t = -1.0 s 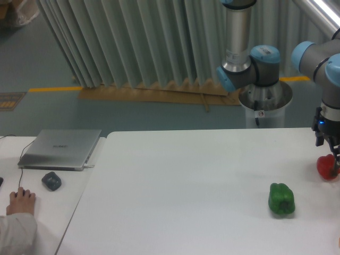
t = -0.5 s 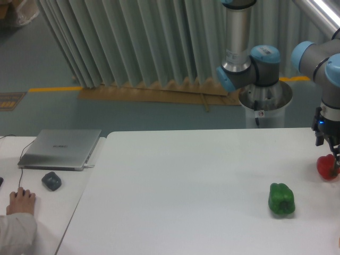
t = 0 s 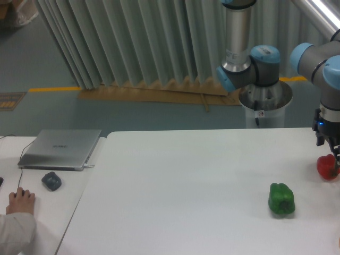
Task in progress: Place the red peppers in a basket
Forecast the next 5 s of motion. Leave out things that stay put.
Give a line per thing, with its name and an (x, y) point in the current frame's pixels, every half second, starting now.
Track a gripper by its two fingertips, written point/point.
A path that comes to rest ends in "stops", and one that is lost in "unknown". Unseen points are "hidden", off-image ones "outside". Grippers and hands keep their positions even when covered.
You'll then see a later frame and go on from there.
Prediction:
gripper: (339, 166)/(322, 146) outside/(321, 146) (337, 169)/(318, 149) (336, 169)/(317, 149) outside/(314, 152) outside/(314, 163) outside/(319, 159) outside/(317, 163) outside/(318, 164) outside/(324, 164) (331, 162)/(318, 161)

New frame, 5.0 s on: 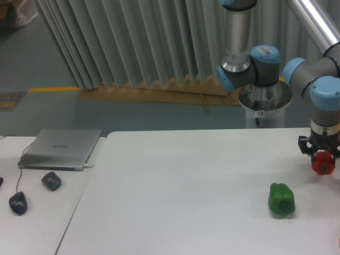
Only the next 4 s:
red bell pepper: (323, 163) (330, 150) hidden hidden hidden hidden hidden hidden hidden
gripper: (331, 162)/(318, 161) (336, 150)/(325, 147) outside outside outside outside outside outside outside

